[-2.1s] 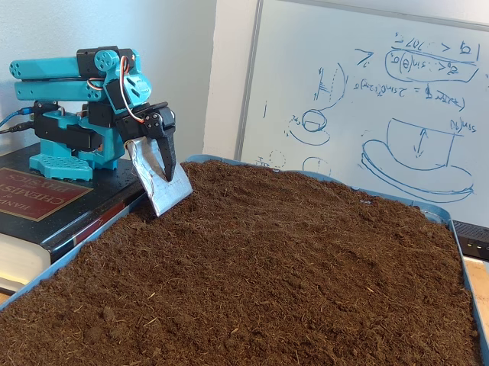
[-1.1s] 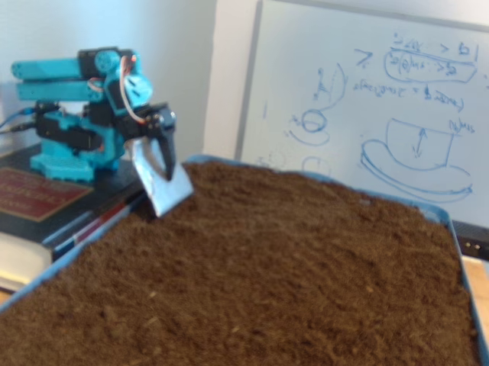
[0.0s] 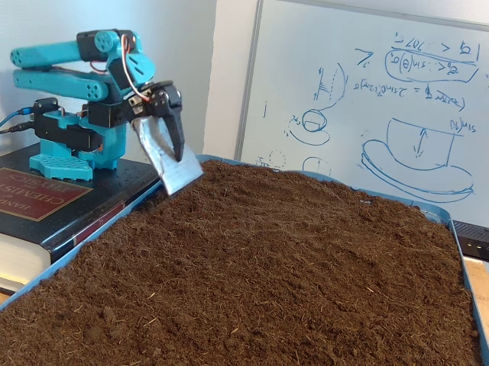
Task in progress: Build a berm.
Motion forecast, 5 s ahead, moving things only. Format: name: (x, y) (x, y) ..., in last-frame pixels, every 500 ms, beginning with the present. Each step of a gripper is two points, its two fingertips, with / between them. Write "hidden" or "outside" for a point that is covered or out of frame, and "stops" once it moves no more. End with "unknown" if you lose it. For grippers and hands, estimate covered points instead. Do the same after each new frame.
metal scoop blade: (167, 156) (181, 162) (181, 162) (179, 165) (192, 175) (206, 181) (220, 185) (231, 183) (239, 169) (246, 155) (179, 167)
black robot gripper: (179, 162)/(168, 165) (190, 168)/(179, 169) (187, 167)/(177, 168) (184, 172)/(174, 171) (198, 183)/(188, 182) (212, 189)/(202, 187) (227, 193)/(216, 192) (238, 190)/(228, 189) (246, 176)/(235, 176) (253, 162)/(242, 162) (183, 175)/(173, 174)

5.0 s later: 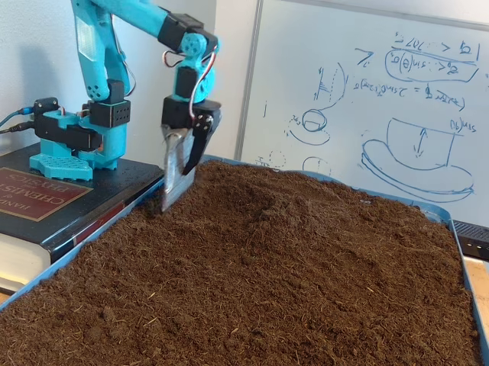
metal scoop blade: (179, 167) (176, 200) (188, 207) (209, 206) (231, 210) (243, 202) (238, 186) (181, 155) (155, 183) (156, 205) (171, 214)
black robot gripper: (183, 175)/(173, 174) (182, 209)/(171, 207) (194, 219)/(183, 217) (218, 215)/(206, 215) (243, 215)/(230, 217) (254, 207)/(241, 209) (248, 193)/(235, 194) (187, 165)/(175, 164) (161, 190)/(150, 190) (163, 213)/(152, 212) (177, 224)/(166, 222)

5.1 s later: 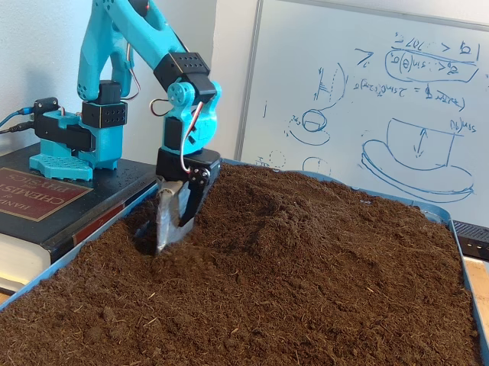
metal scoop blade: (174, 216) (194, 220) (202, 224) (226, 227) (246, 231) (241, 206) (206, 171) (175, 181) (167, 190) (176, 182) (186, 187)
black robot gripper: (180, 226)/(169, 224) (201, 230)/(188, 228) (209, 235)/(196, 233) (237, 238)/(224, 237) (259, 240)/(244, 240) (249, 215)/(236, 214) (212, 178)/(201, 176) (180, 188)/(170, 187) (172, 196)/(161, 195) (182, 188)/(172, 188) (194, 194)/(183, 193)

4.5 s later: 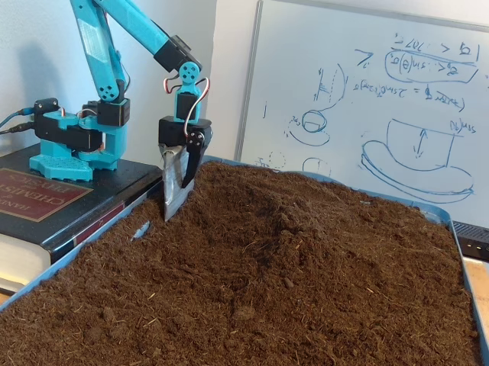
metal scoop blade: (177, 181) (187, 187) (202, 195) (216, 198) (221, 200) (256, 186) (280, 163) (253, 155) (213, 164) (194, 176) (209, 179)
black robot gripper: (183, 188)/(173, 187) (195, 195)/(184, 194) (210, 203)/(199, 201) (224, 207)/(213, 205) (229, 208)/(218, 206) (268, 195)/(256, 194) (291, 169)/(280, 172) (263, 158)/(252, 162) (223, 167)/(212, 169) (203, 180)/(192, 181) (219, 184)/(208, 185)

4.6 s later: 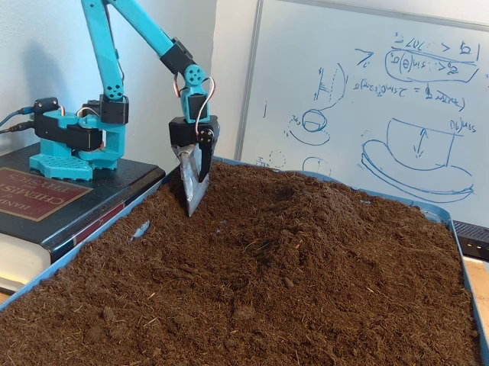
metal scoop blade: (192, 178) (211, 180) (231, 182) (251, 184) (251, 189) (251, 192) (259, 184) (239, 181) (195, 187) (154, 194) (151, 205)
black robot gripper: (200, 182)/(189, 183) (222, 184)/(210, 185) (243, 186)/(231, 188) (264, 188)/(252, 190) (266, 192)/(253, 195) (267, 198)/(253, 199) (276, 189)/(262, 192) (253, 185)/(240, 189) (206, 192)/(193, 194) (160, 201)/(149, 202) (157, 212)/(146, 212)

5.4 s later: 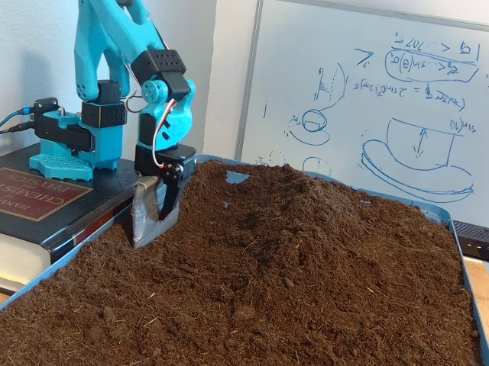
metal scoop blade: (154, 212) (158, 214) (163, 216) (168, 220) (187, 225) (200, 225) (184, 219) (189, 219) (212, 226) (227, 222) (231, 231)
black robot gripper: (160, 220)/(149, 219) (165, 222)/(153, 220) (169, 223)/(157, 222) (175, 226)/(163, 225) (194, 234)/(182, 233) (208, 233)/(195, 232) (191, 226)/(178, 225) (196, 227)/(183, 226) (221, 236)/(208, 234) (239, 233)/(226, 233) (243, 241)/(229, 240)

